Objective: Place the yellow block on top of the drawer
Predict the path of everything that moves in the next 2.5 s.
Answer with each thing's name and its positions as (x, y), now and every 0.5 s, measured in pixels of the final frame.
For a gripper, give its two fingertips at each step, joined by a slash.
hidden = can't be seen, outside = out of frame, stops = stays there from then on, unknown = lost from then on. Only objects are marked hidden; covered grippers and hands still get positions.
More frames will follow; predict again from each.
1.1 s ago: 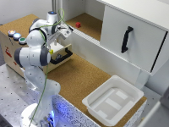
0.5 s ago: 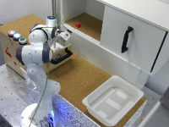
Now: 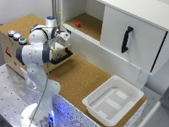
yellow block: (51, 51) (52, 47) (53, 41) (47, 35) hidden hidden
gripper: (55, 45)/(52, 50) (56, 45)/(54, 47) (55, 38)/(53, 40) (47, 31)/(44, 33) (42, 29)/(39, 30) (41, 26)/(38, 28)

